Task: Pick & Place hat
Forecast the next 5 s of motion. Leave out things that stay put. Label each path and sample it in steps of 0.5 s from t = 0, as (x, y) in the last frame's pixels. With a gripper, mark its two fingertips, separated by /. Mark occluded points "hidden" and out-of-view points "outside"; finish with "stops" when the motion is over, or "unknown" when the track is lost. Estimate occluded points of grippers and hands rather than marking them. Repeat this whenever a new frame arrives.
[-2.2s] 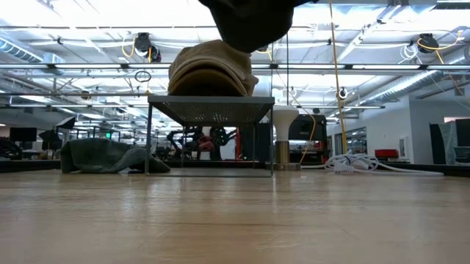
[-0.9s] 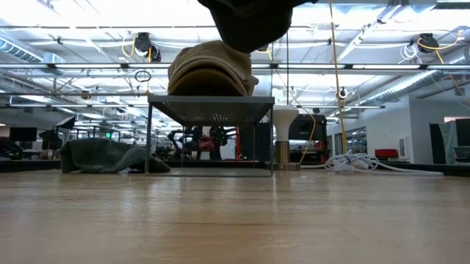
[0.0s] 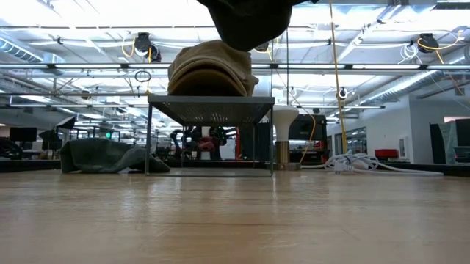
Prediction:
dark baseball cap: (248, 13) (231, 3) (222, 14) (214, 26) hidden hidden hidden hidden (218, 76) stops
robot's left gripper: outside outside outside outside (216, 30)/(216, 30) (217, 46)/(217, 46) (218, 47)/(218, 47) (212, 51)/(212, 51) (214, 51)/(214, 51) (207, 63)/(207, 63) (207, 71)/(206, 71)
robot's right gripper: (272, 15)/(273, 14) outside outside outside outside outside stops

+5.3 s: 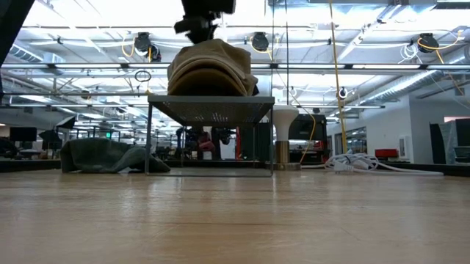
robot's left gripper: (211, 62)/(209, 64) (206, 50)/(206, 53) (201, 80)/(203, 82) (205, 74)/(207, 76) (180, 49)/(182, 48) (154, 17)/(153, 10) (150, 12)/outside (120, 33)/(115, 15) (88, 85)/(72, 75) (92, 118)/(76, 118) (113, 115)/(102, 118)

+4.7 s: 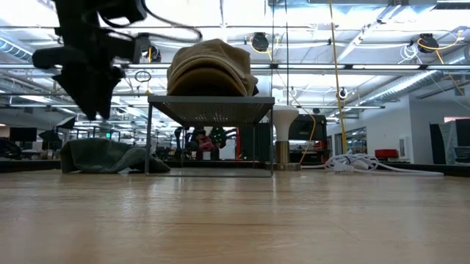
dark green baseball cap: (111, 157) (111, 157) (111, 157) (110, 157) (110, 157) (113, 131) (114, 95) hidden hidden hidden hidden
robot's left gripper: (102, 121)/(88, 122) (114, 120)/(105, 124) (99, 126)/(112, 126) (78, 136)/(97, 138) (78, 152)/(86, 153) (93, 128)/(94, 128) (110, 55)/(111, 55) (117, 4)/(118, 4) outside outside outside

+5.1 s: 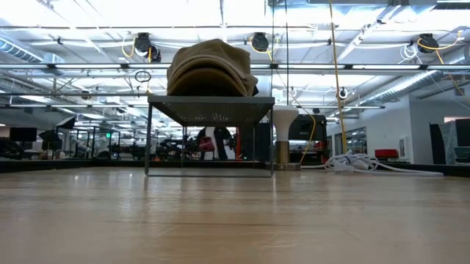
dark green baseball cap: hidden hidden hidden hidden hidden hidden hidden hidden (211, 2) (206, 8) (211, 26)

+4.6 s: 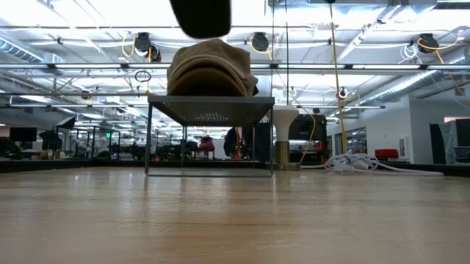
dark green baseball cap: (201, 11) (213, 30) (217, 48) (219, 61) (218, 66) (219, 71) stops
robot's left gripper: outside outside (214, 20)/(214, 21) (214, 35)/(214, 36) (215, 38)/(215, 39) (217, 54)/(217, 54) (213, 67)/(213, 67) (204, 75)/(204, 75) (206, 72)/(207, 72) (208, 46)/(211, 43) outside

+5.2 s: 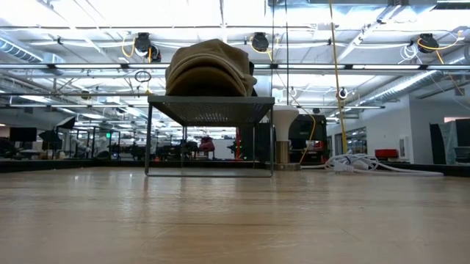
robot's left gripper: outside outside outside outside (113, 13)/outside (118, 34)/(112, 21) (121, 43)/(114, 31) (123, 52)/(116, 41) (123, 59)/(117, 47) (123, 78)/(118, 67) (123, 80)/(119, 69)
robot's right gripper: outside outside outside outside outside/(346, 17) (376, 6)/(357, 27) (376, 9)/(357, 27) (377, 23)/(359, 40) (360, 70)/(352, 86) (353, 93)/(350, 108) (353, 93)/(350, 108)

